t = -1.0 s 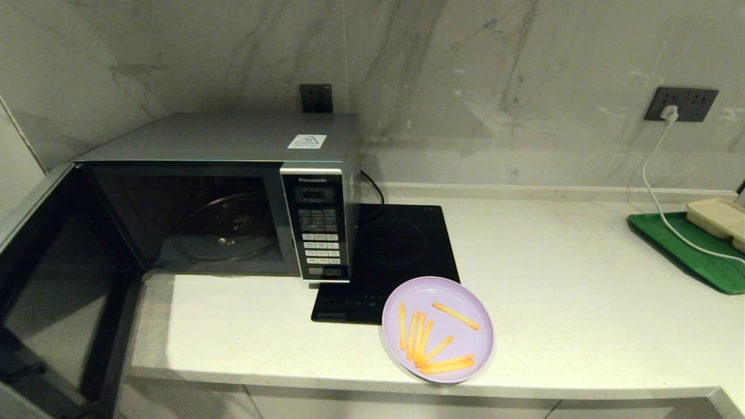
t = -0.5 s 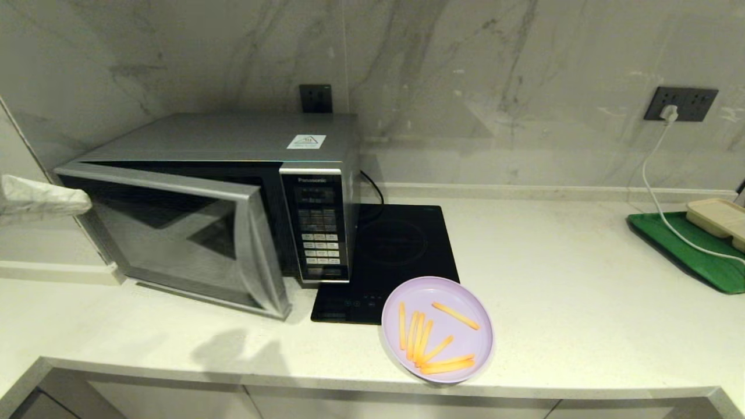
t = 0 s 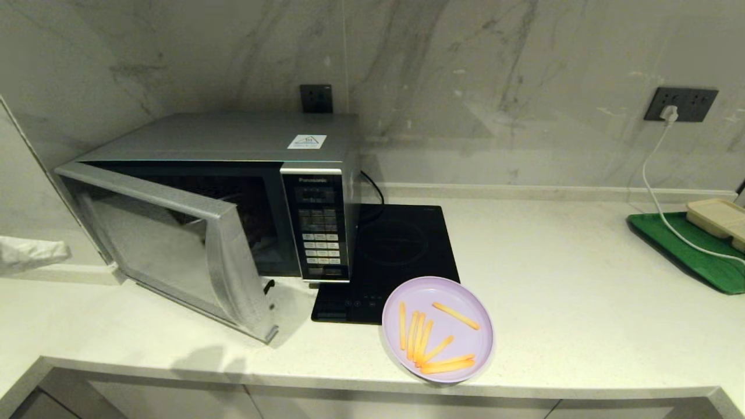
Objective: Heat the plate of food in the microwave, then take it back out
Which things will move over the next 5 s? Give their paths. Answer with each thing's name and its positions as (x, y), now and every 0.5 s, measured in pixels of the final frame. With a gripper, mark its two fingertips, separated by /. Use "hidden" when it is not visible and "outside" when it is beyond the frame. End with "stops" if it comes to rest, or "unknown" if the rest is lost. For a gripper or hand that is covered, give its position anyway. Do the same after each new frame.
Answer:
silver-framed microwave door: (173, 247) (176, 244) (180, 239) (183, 233) (184, 228) stops
robot's left gripper: (71, 253)/(73, 251) (151, 250)/(152, 249) (207, 243)/(208, 242) (241, 222)/(243, 221) (258, 212)/(259, 212) (275, 209)/(277, 209) (264, 220)/(265, 219) (142, 226)/(144, 225) outside outside outside

